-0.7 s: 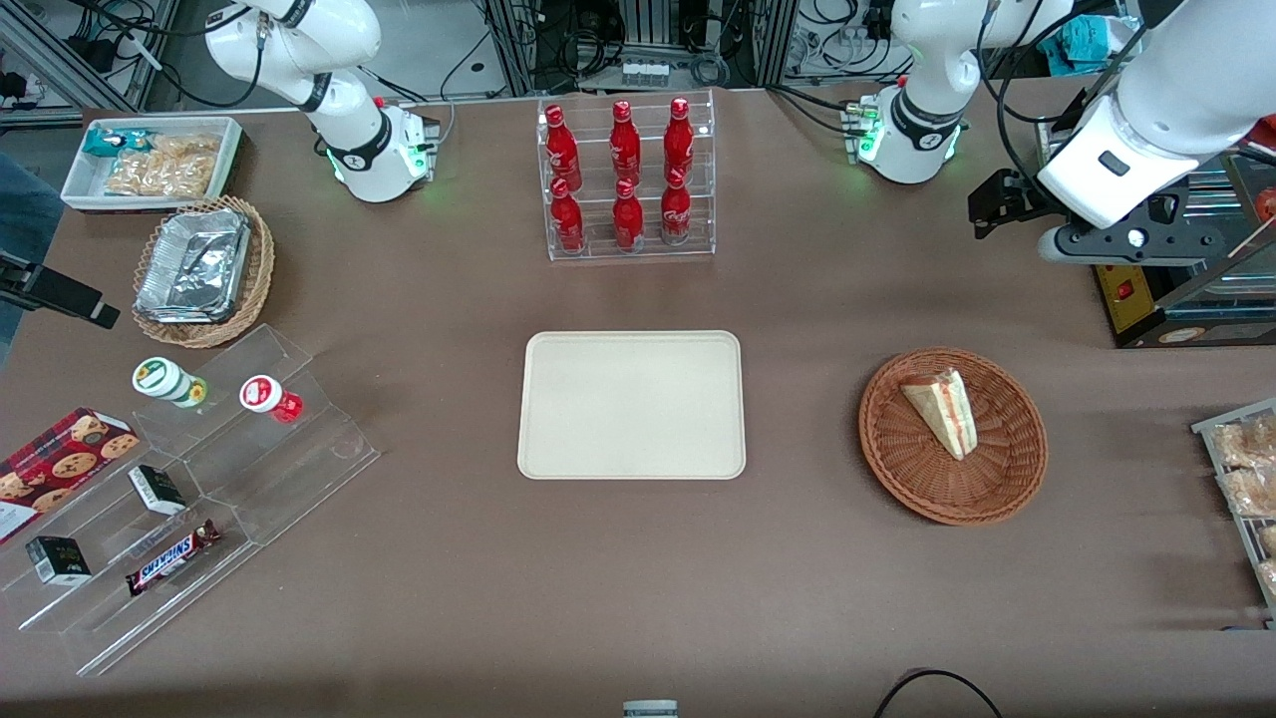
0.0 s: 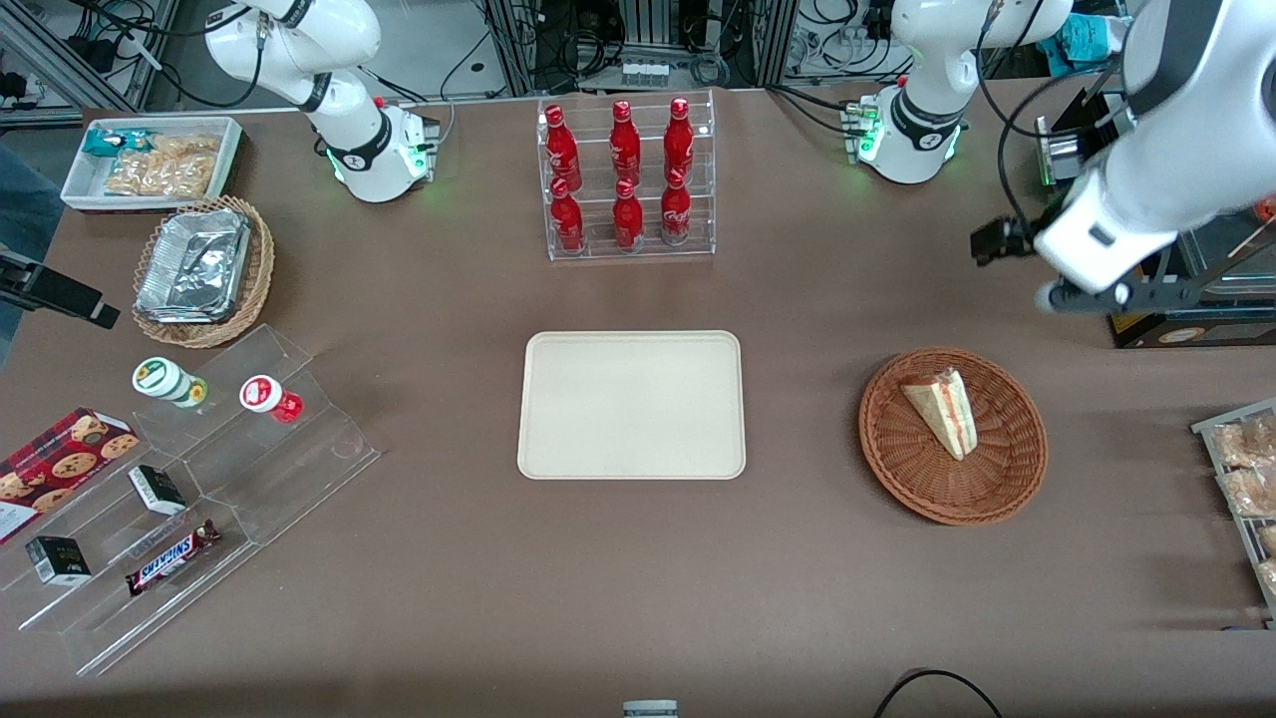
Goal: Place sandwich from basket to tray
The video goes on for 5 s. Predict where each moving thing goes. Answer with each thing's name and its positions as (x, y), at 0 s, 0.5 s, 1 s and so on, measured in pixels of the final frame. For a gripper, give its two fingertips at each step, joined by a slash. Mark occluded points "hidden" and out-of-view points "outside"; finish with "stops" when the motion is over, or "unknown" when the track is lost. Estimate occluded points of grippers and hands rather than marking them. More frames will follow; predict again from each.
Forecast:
wrapped triangular sandwich: (943, 411) (943, 411) (943, 411) (943, 411) (941, 416) (841, 393) (735, 385) (659, 401) (632, 399) stops
gripper: (982, 258)/(1060, 256) (946, 349)/(1004, 333) (947, 379)/(991, 349) (931, 405)/(970, 372) (926, 410)/(948, 392) (903, 380)/(915, 377) (726, 347)/(735, 347) (652, 374)/(663, 373) (624, 382)/(651, 380) (642, 401)/(700, 387) (846, 379)/(920, 359)

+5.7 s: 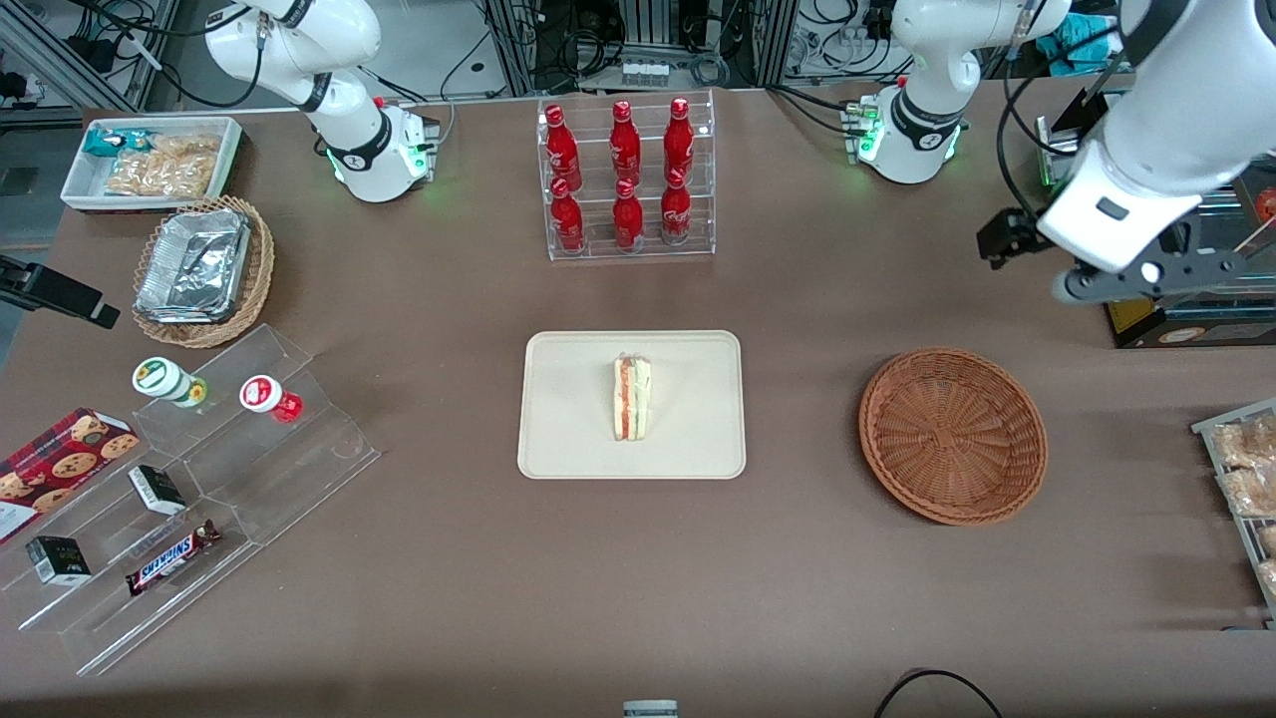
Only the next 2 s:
gripper: (994, 261)/(1082, 250) (972, 261)/(1055, 253) (972, 254)/(1056, 247) (987, 249)/(1072, 240) (984, 244)/(1069, 236)

